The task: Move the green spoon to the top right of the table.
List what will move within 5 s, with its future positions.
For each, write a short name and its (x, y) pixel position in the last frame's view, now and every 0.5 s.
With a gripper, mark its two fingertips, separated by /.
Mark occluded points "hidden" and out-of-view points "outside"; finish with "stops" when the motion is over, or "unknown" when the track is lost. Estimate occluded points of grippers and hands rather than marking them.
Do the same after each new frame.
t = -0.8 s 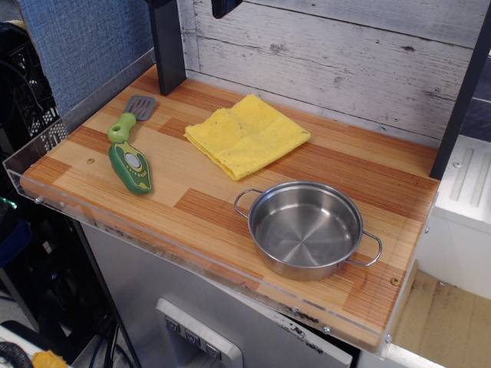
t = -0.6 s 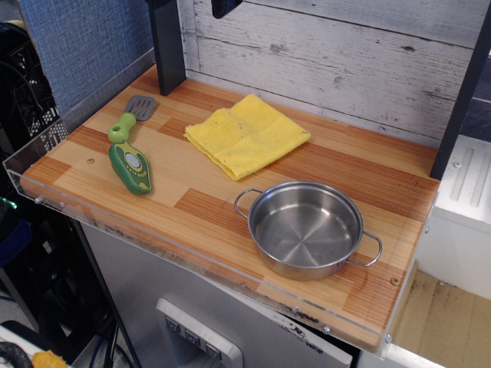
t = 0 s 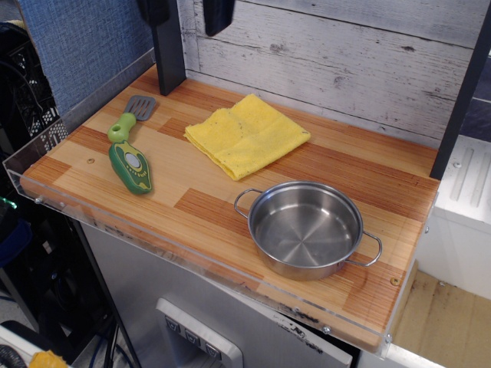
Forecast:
green-handled spatula with gray slotted head: (132, 118) (132, 118) (132, 118) (132, 118) (130, 118) (128, 119) (128, 115) (125, 87) (221, 79) (338, 110) (384, 121)
black robot gripper: (153, 25)/(212, 35) (115, 58)/(166, 65) (98, 83)/(144, 89) (82, 112)/(126, 118) (81, 130)/(124, 133) (84, 141)/(123, 143) (90, 141)/(116, 143) (86, 118)/(113, 120) (171, 107)/(200, 115) (291, 138)/(323, 149) (342, 155)/(377, 159)

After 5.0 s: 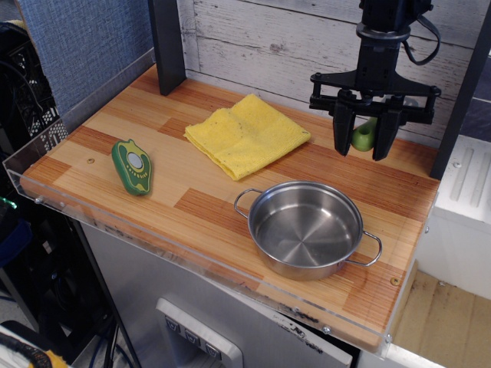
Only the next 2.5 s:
green-handled spatula with gray slotted head: (384, 121) (366, 134) (364, 154) (362, 163) stops
black robot gripper: (342, 155)/(377, 159) (328, 167)/(363, 174) (322, 180)/(361, 190) (303, 177)/(357, 190) (270, 132)/(332, 144) (244, 97)/(311, 107)

